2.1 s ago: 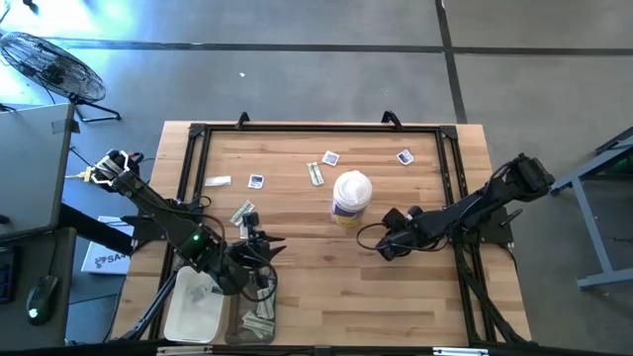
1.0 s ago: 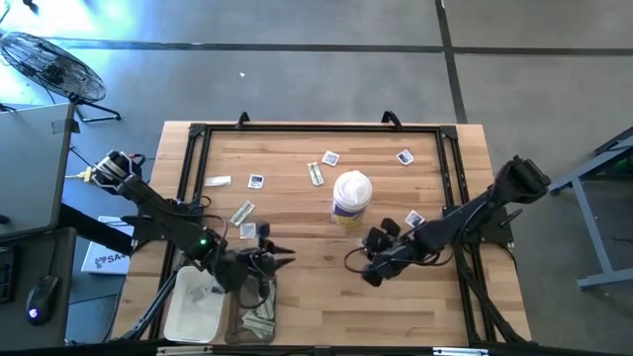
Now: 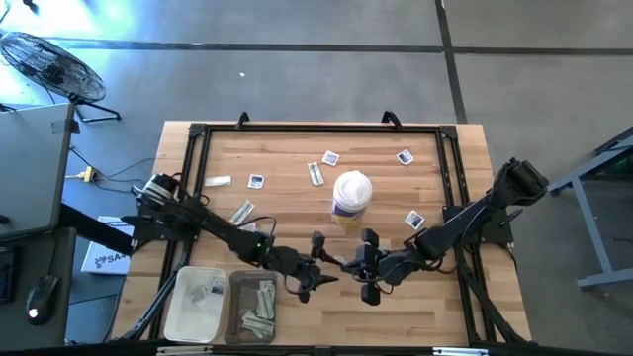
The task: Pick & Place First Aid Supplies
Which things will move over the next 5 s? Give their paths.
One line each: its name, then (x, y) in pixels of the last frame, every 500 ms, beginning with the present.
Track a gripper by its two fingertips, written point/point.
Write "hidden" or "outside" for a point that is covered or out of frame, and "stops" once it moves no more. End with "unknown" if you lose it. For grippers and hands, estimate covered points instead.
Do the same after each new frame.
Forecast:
square wipe packet: (341, 262) (342, 263) hidden (308, 273) (274, 283) hidden hidden hidden hidden hidden hidden
robot's left gripper: (343, 265)/(339, 279) (345, 263)/(343, 272) (341, 261)/(341, 261) (316, 263)/(316, 263) (244, 288)/(244, 288) (207, 285)/(207, 285) (209, 283)/(209, 285) (201, 289)/(202, 293) (233, 293)/(233, 297) (267, 271)/(267, 275) (295, 247)/(295, 251)
robot's right gripper: (342, 270)/(342, 270) (341, 269)/(341, 269) (339, 269)/(339, 269) (342, 271)/(342, 271) (343, 270)/(343, 270) (344, 260)/(344, 259) (345, 259)/(345, 259) (345, 259)/(345, 258) (370, 245)/(371, 240) (405, 230)/(409, 227) (407, 222)/(411, 219)

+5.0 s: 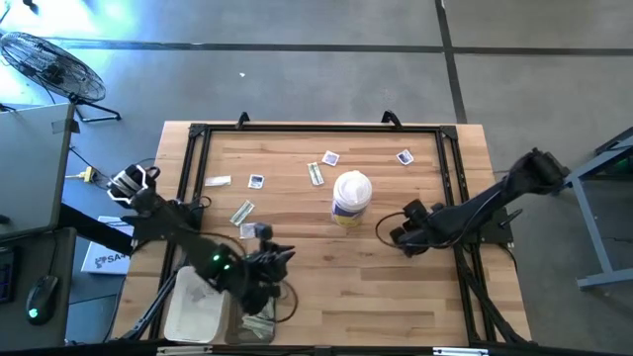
square wipe packet: hidden (398, 224) hidden (347, 259) (332, 260) (333, 260) (331, 260) (328, 258) (325, 254) stops
robot's left gripper: (295, 247)/(295, 251) (294, 260)/(294, 264) (290, 274)/(290, 279) (300, 270)/(299, 274) (302, 270)/(302, 274) (303, 272)/(302, 276) (305, 262)/(304, 266) (309, 250)/(309, 255) (319, 259)/(319, 263) stops
robot's right gripper: (407, 222)/(411, 219) (395, 230)/(398, 227) (371, 252)/(372, 247) (345, 268)/(346, 263) (329, 275)/(328, 269) (336, 269)/(336, 264) (337, 266)/(337, 261) (334, 259)/(334, 259) (328, 258)/(328, 258) stops

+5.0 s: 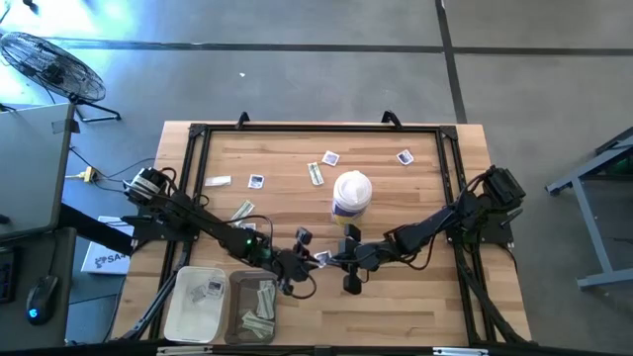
square wipe packet: (322, 258) (321, 260) (316, 258) (296, 281) hidden hidden hidden hidden (215, 293) stops
robot's left gripper: (320, 262)/(318, 266) (323, 263)/(322, 267) (321, 262)/(321, 263) (296, 285)/(296, 285) (216, 301)/(216, 301) (206, 285)/(206, 285) (211, 278)/(211, 284) (238, 268)/(237, 280) (261, 225)/(261, 236) (261, 196)/(264, 207) (249, 193)/(255, 201)

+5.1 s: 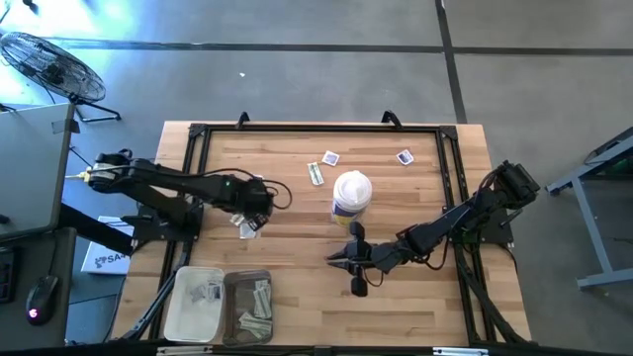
printed bandage strip: (242, 213) (242, 213) (244, 214) hidden hidden hidden hidden (253, 283) stops
robot's left gripper: (248, 198)/(254, 205) (245, 201)/(251, 207) (248, 203)/(254, 208) (255, 199)/(255, 199) (271, 232)/(271, 232) (255, 295)/(255, 295) (261, 293)/(261, 295) (266, 255)/(265, 265) (246, 187)/(250, 194) (230, 176)/(237, 178) (224, 178)/(232, 180)

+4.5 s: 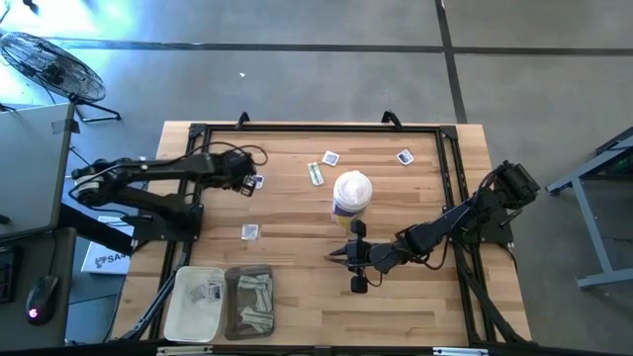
robot's left gripper: (230, 176)/(237, 178) (224, 178)/(232, 180) (228, 182)/(229, 182) (256, 182)/(256, 182) (268, 256)/(268, 256) (257, 302)/(257, 303) (262, 307)/(262, 307) (260, 297)/(260, 297) (256, 280)/(256, 281) (252, 269)/(253, 275) (257, 246)/(259, 252)

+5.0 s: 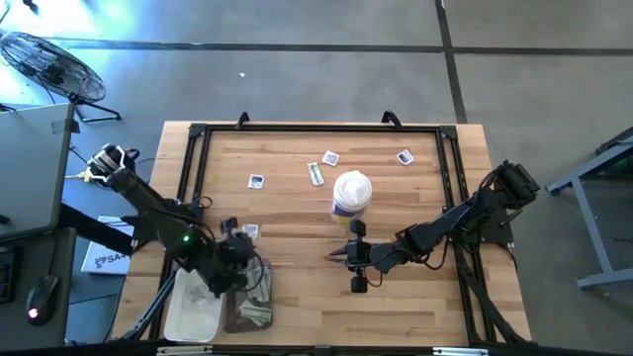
robot's left gripper: (257, 246)/(259, 252) (248, 220)/(251, 224) (241, 220)/(245, 224) (245, 223)/(248, 227) (244, 226)/(247, 229) (248, 226)/(248, 226) (239, 237)/(239, 237) (181, 275)/(181, 275) (196, 269)/(196, 269) (204, 264)/(204, 264) (207, 262)/(209, 267)

